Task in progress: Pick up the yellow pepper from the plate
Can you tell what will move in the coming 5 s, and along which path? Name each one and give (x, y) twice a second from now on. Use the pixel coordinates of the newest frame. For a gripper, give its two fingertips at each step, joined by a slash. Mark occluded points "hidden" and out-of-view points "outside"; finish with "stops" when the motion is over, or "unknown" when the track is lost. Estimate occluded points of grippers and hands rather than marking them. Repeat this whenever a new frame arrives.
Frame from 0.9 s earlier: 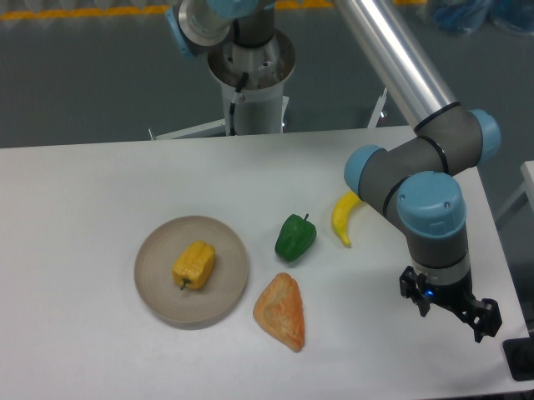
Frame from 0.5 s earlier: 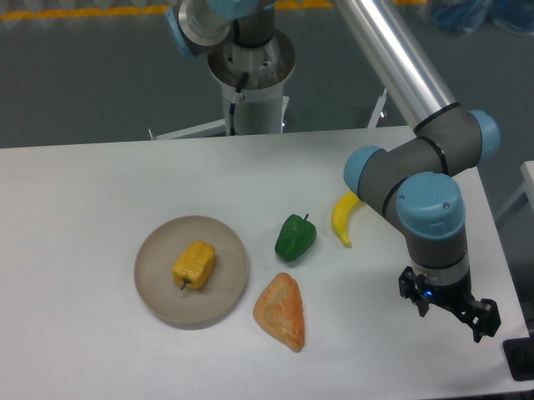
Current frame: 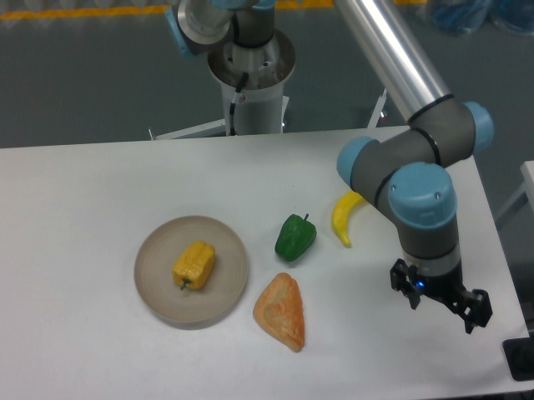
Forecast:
yellow bell pepper: (194, 265) (194, 265) (194, 265) (194, 265) (194, 265) (194, 265) (193, 266) (192, 266) (220, 263) (303, 248) (341, 236)
gripper: (472, 330)/(420, 307) (410, 271)/(358, 257) (277, 240)/(232, 222) (224, 255)/(181, 238) (223, 264)/(183, 247) (217, 261)/(178, 243) (218, 266)/(179, 248) (207, 264)/(189, 256) (207, 265)/(192, 258) (317, 246)/(301, 238) (373, 229)/(356, 221)

